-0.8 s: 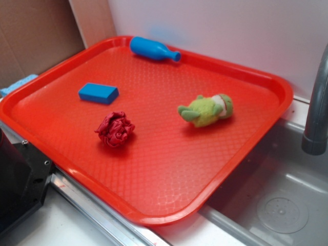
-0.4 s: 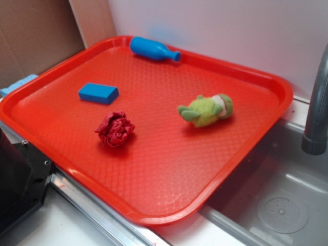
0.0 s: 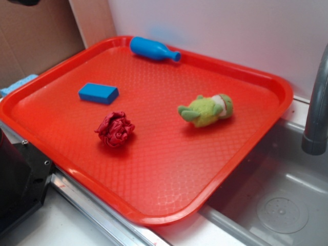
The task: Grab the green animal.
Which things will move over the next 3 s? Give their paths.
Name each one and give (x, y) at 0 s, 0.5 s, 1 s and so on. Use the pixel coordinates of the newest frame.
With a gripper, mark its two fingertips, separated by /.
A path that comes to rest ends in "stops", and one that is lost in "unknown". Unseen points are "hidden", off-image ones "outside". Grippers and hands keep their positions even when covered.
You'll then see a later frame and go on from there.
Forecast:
green plush animal: (207, 111) (207, 111) (207, 111) (207, 111) (207, 110) (208, 109) (191, 93)
black robot gripper: outside (87, 18)/(116, 31) (138, 46)/(169, 66) (179, 78)/(209, 106) (191, 100)/(220, 129) (197, 110)/(221, 135) (180, 94)/(202, 115)

